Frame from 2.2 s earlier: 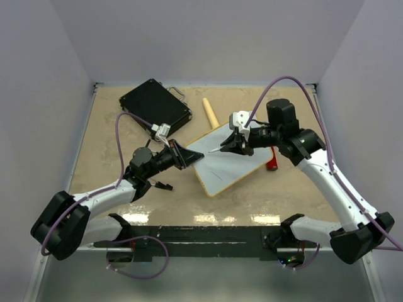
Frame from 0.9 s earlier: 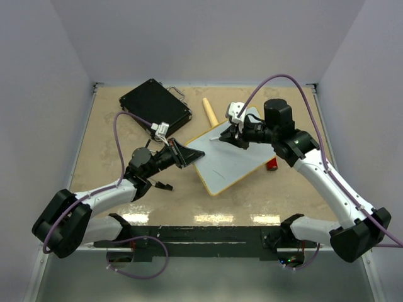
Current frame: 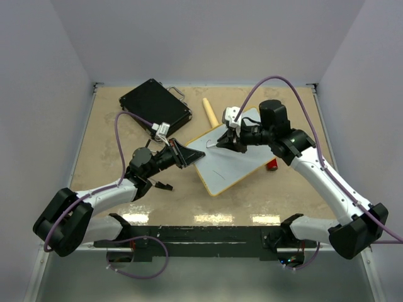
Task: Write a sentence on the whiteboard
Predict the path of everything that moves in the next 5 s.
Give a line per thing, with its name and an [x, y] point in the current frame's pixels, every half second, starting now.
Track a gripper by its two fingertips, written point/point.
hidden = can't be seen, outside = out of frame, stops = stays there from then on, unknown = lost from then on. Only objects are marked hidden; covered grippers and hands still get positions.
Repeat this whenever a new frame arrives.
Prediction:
white marker pen: [221, 144] [223, 144] [222, 145] [222, 145] [225, 147] [224, 143] [226, 145] [227, 143] [228, 138] [231, 135] [230, 136]
robot's right gripper: [218, 143]/[218, 141] [221, 144]/[221, 141] [219, 145]/[219, 142] [221, 141]/[222, 138] [222, 147]/[222, 145] [222, 144]/[223, 142] [226, 140]/[226, 137] [223, 144]/[224, 142] [226, 137]/[227, 135] [228, 136]/[229, 133] [229, 135]/[230, 132]

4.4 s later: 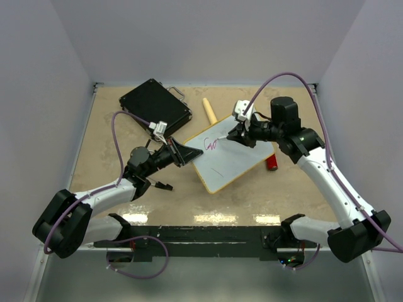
white marker pen: [231, 135] [230, 136] [230, 136] [229, 137] [233, 131] [235, 129] [235, 128] [237, 133] [236, 135] stops
robot's right gripper: [228, 136]/[229, 133] [229, 134]/[230, 131] [228, 140]/[228, 138] [226, 136]/[227, 133] [231, 132]/[232, 129] [234, 125]/[235, 123] [234, 126]/[235, 124] [235, 136]/[235, 134] [234, 134]/[235, 132] [231, 134]/[232, 132] [232, 137]/[232, 135]

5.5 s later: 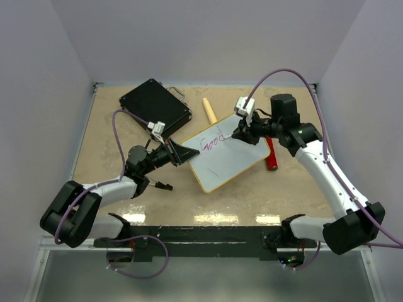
white marker pen: [236, 135] [235, 132] [236, 137] [237, 136] [239, 135] [243, 134] [246, 132] [245, 131] [243, 131] [243, 129] [243, 126]
robot's right gripper: [233, 134]/[234, 132] [233, 131]/[234, 129] [234, 137]/[235, 135] [234, 136]/[235, 134] [237, 136]/[237, 133] [240, 135]/[241, 133] [246, 130]/[247, 128] [241, 132]/[242, 130] [240, 132]/[241, 130] [242, 129]/[244, 127] [240, 126]/[241, 124]

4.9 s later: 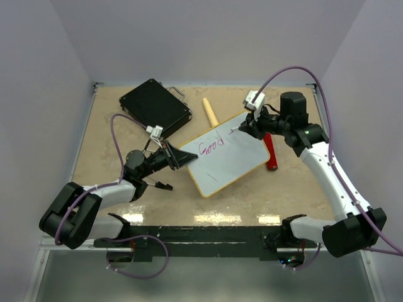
white marker pen: [243, 126] [243, 130] [245, 133] [248, 130] [250, 131] [250, 130] [249, 129] [248, 128] [249, 131] [249, 136] [248, 131]
robot's right gripper: [241, 127]/[242, 125] [239, 127]/[240, 125] [243, 136]/[244, 134] [246, 129]/[247, 126] [248, 129]/[249, 127] [248, 130]/[249, 128] [246, 129]/[247, 127] [246, 127]/[247, 125] [246, 129]/[247, 127] [247, 136]/[248, 134] [246, 130]/[247, 128]

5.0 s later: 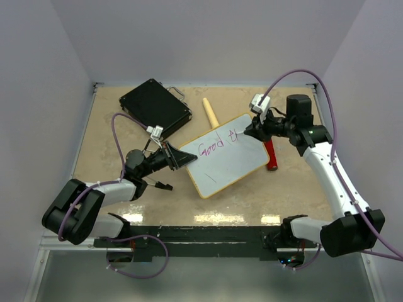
white marker pen: [248, 131] [249, 129] [251, 135] [251, 130] [253, 126] [253, 126] [254, 126] [252, 130] [253, 130] [253, 134] [255, 126]
robot's right gripper: [246, 131]/[247, 129] [247, 129]/[248, 127] [248, 135]/[249, 133] [248, 130]/[249, 128] [253, 123]/[254, 121] [251, 123]/[252, 122] [252, 125]/[253, 123] [250, 130]/[251, 128] [251, 129]/[252, 127] [251, 134]/[252, 132] [253, 126]/[254, 124]

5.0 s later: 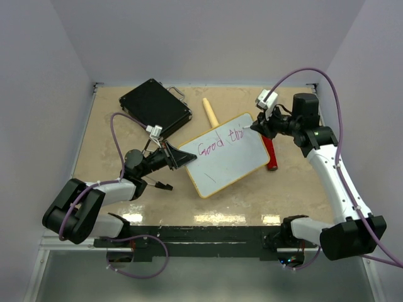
white marker pen: [255, 126] [255, 129] [255, 129] [256, 128] [256, 130] [258, 125] [258, 125] [257, 126] [257, 125] [256, 128] [256, 137]
robot's right gripper: [253, 126]/[254, 124] [253, 131]/[254, 129] [253, 126]/[254, 124] [254, 130]/[255, 129] [255, 129]/[256, 128] [256, 125]/[257, 123] [253, 124]/[254, 122] [254, 130]/[255, 128] [254, 122]/[256, 120] [255, 130]/[256, 128] [252, 135]/[254, 134]

